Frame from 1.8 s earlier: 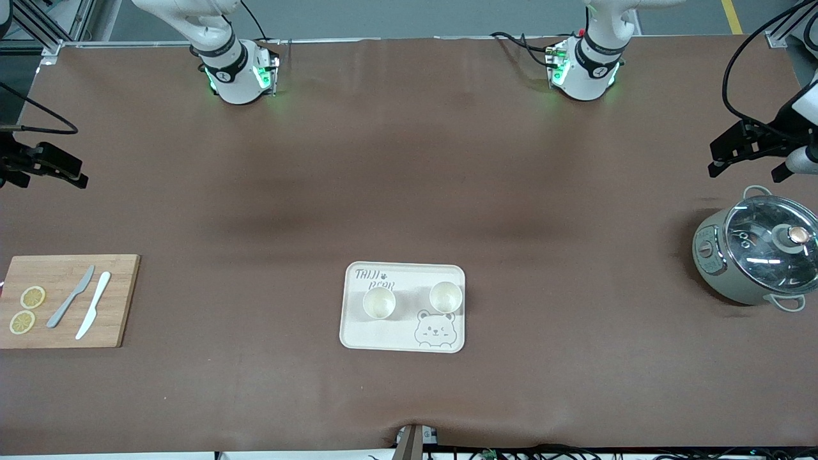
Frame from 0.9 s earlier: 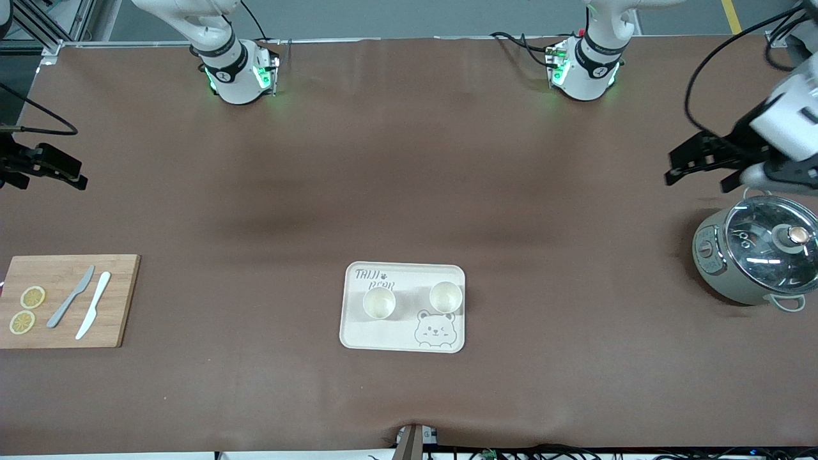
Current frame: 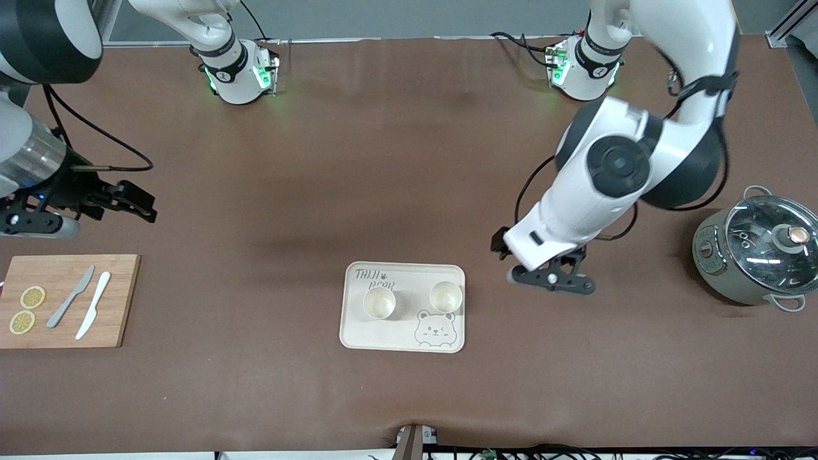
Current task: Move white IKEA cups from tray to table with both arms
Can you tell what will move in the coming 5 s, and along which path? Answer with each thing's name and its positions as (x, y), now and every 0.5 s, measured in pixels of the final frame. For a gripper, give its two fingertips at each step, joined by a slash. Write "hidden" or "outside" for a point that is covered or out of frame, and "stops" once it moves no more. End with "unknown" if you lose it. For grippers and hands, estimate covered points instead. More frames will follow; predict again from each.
white cup: (445, 296) (445, 296) (445, 296) (445, 296) (445, 296) (445, 296) (445, 296) (452, 299) (481, 298) (528, 280) (565, 248)
robot's left gripper: (504, 255)/(550, 263) (477, 281)/(518, 290) (456, 294)/(494, 301) (447, 299)/(483, 305) (445, 303)/(481, 310) (449, 306)/(469, 308) (453, 306)/(454, 306) (458, 310)/(459, 310) (491, 301)/(492, 301) (545, 283)/(547, 283) (578, 256)/(580, 256)
robot's right gripper: (104, 216)/(153, 218) (161, 238)/(206, 243) (218, 261)/(260, 268) (275, 267)/(312, 278) (303, 279)/(338, 291) (320, 286)/(354, 298) (336, 287)/(368, 298) (344, 289)/(376, 300) (344, 290)/(376, 301) (350, 291)/(382, 302) (351, 293)/(381, 303)

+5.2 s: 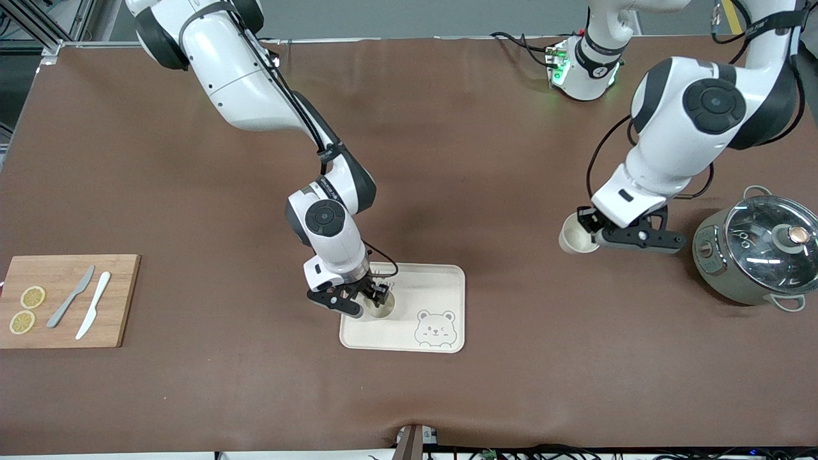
white cup: (380, 303) (379, 301) (377, 301) (367, 305) (354, 309) (319, 305) (282, 300) (255, 294) (229, 289) (213, 286) (213, 286)
white cup: (579, 233) (591, 218) (599, 213) (603, 210) (607, 206) (603, 210) (599, 215) stops
robot's left gripper: (592, 241)/(594, 241) (608, 223)/(609, 224) (611, 220)/(613, 220) (622, 216)/(623, 217) (619, 212)/(620, 212) (612, 219)/(613, 219) (610, 221)/(611, 221) (609, 223)/(610, 223) (606, 224)/(613, 225) (599, 221)/(622, 225) (601, 224)/(624, 228)
robot's right gripper: (355, 295)/(379, 303) (363, 299)/(372, 302) (367, 300)/(368, 301) (366, 302)/(367, 302) (348, 309)/(350, 309) (305, 308)/(307, 308) (270, 300)/(271, 300) (240, 296)/(241, 296) (217, 293)/(219, 293) (199, 291)/(201, 291) (201, 291)/(203, 291)

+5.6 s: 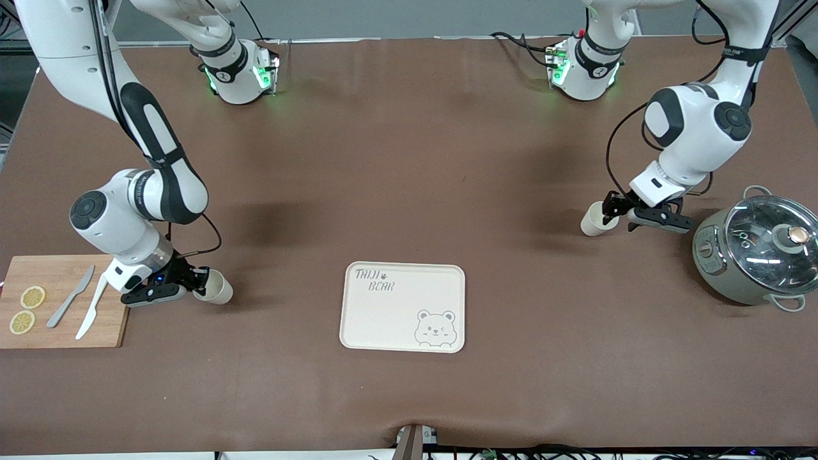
robot's left gripper: (605, 223)/(628, 229) (616, 225)/(641, 230) (635, 225)/(663, 229) (643, 219)/(678, 222) (647, 210)/(691, 215) (660, 204)/(709, 210) (667, 199)/(720, 206) (667, 190)/(721, 196) (664, 184)/(720, 191) (672, 179)/(728, 183) (673, 175)/(729, 179)
robot's right gripper: (201, 293)/(203, 292) (204, 294)/(205, 294) (204, 294)/(207, 294) (191, 297)/(216, 291) (185, 297)/(219, 289) (178, 294)/(212, 285) (130, 286)/(166, 276) (83, 261)/(126, 254) (45, 233)/(93, 229) (22, 189)/(74, 187) (44, 199)/(93, 197)

